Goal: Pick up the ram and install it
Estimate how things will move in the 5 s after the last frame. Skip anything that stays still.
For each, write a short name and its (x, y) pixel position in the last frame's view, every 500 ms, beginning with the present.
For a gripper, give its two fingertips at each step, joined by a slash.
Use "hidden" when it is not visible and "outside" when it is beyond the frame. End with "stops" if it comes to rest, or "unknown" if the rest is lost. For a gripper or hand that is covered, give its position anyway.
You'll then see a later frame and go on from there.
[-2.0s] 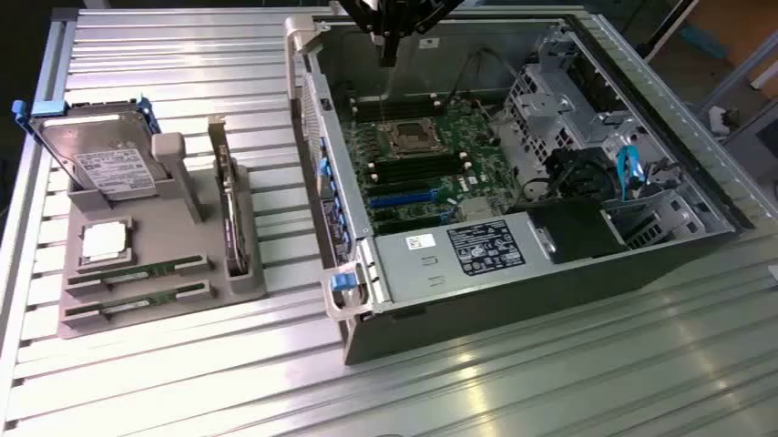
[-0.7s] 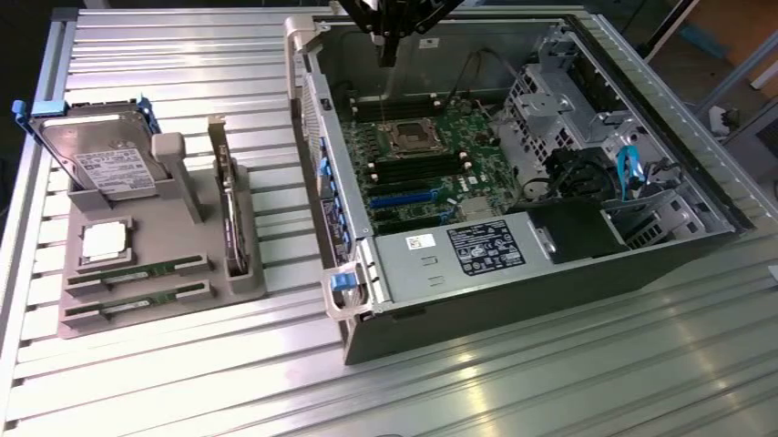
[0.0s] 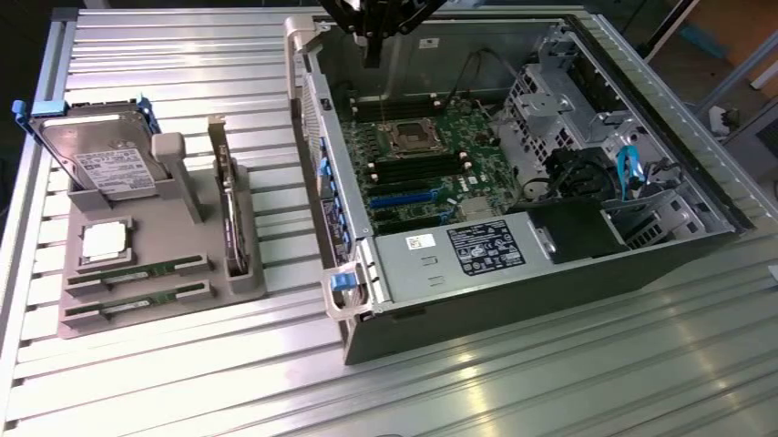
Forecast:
gripper: (374, 57)/(374, 57) (359, 58)/(359, 58) (346, 59)/(346, 59) (332, 60)/(331, 60) (319, 61)/(319, 61) (303, 62)/(302, 62) (290, 63)/(289, 63) (276, 63)/(276, 63) (258, 65)/(257, 65) (240, 66)/(240, 66) (222, 67)/(221, 67)

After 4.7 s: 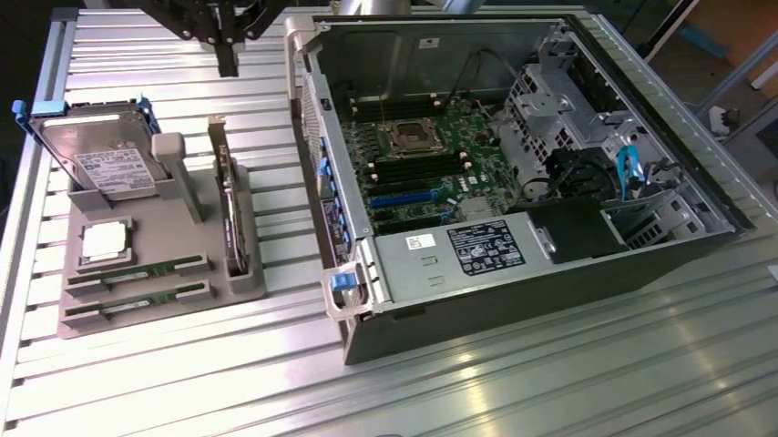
gripper: (233, 66)/(232, 66) (215, 67)/(214, 67) (192, 69)/(192, 69) (165, 70)/(165, 70) (137, 72)/(136, 72) (132, 73)/(131, 73) (126, 73)/(126, 73) (123, 73)/(122, 73) (122, 74)/(122, 74) (121, 79)/(121, 79) (120, 87)/(119, 87)

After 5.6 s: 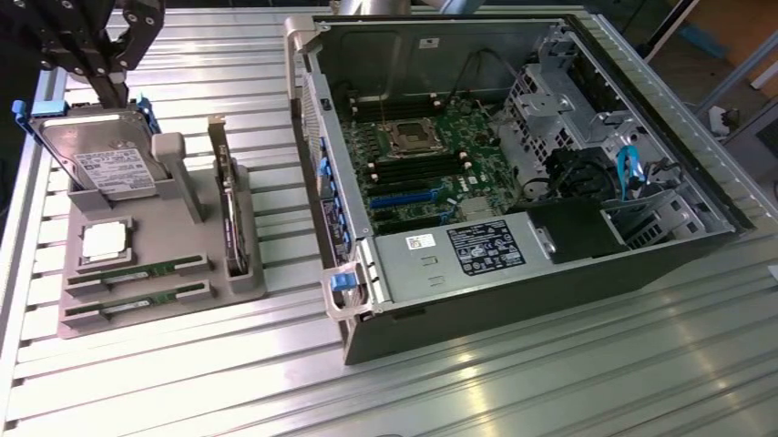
gripper: (119, 97)/(118, 97) (118, 109)/(117, 109) (117, 121)/(117, 121) (117, 133)/(116, 133) (116, 146)/(115, 146) (115, 158)/(114, 158) (115, 157)/(114, 158) (116, 150)/(115, 150) (116, 143)/(115, 143) stops

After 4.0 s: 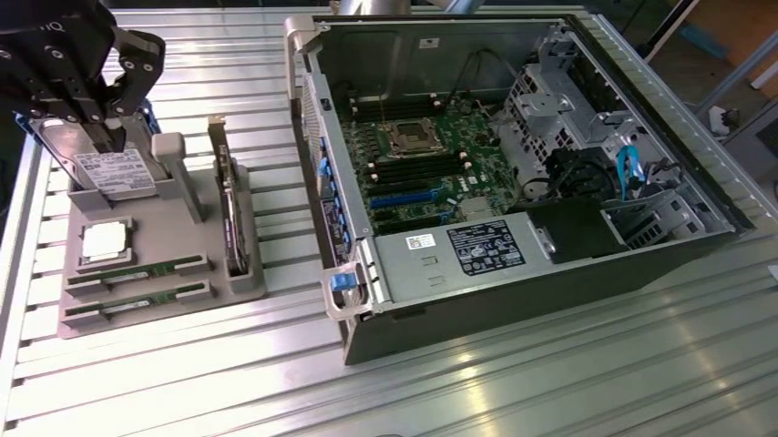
gripper: (116, 143)/(115, 143) (114, 140)/(113, 140) (113, 140)/(112, 140) (112, 140)/(112, 140) (112, 140)/(112, 140) (112, 145)/(111, 145) (112, 153)/(111, 153) (111, 162)/(110, 162) (110, 169)/(110, 169) (110, 177)/(109, 177) (109, 185)/(108, 185)

